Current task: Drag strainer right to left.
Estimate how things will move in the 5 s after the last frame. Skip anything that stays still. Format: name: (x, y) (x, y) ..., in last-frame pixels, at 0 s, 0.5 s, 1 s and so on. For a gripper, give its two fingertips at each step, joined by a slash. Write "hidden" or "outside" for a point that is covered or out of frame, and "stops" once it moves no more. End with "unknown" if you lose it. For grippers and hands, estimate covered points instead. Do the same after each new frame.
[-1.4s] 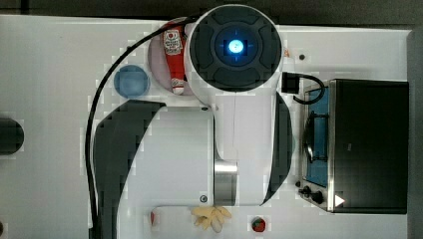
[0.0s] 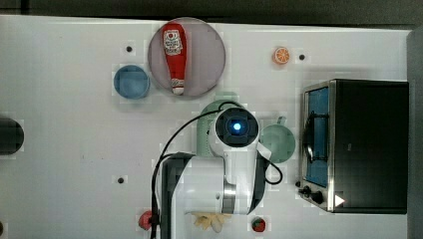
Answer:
green oval strainer: (225, 141) (225, 141) (225, 141) (216, 140) (193, 137) (165, 133) (145, 138) (125, 138) (106, 136) (92, 136) (87, 138)
gripper: (228, 171)/(220, 140) (216, 161)/(213, 134) (211, 157)/(209, 131) (197, 158)/(194, 131) (177, 162)/(175, 135) (147, 150)/(145, 124) (129, 158)/(127, 131) (105, 153)/(107, 127) (86, 144)/(89, 117) (73, 152)/(75, 125) (84, 163)/(79, 136)

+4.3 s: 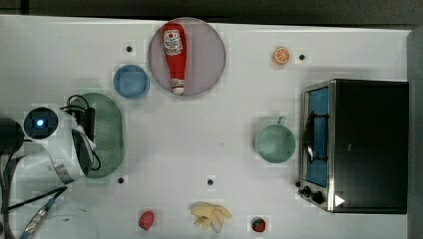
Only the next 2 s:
gripper: (80, 150)/(82, 124) (73, 158)/(71, 131) (102, 149)/(88, 119) (263, 122)/(234, 75) (340, 162)/(321, 116)

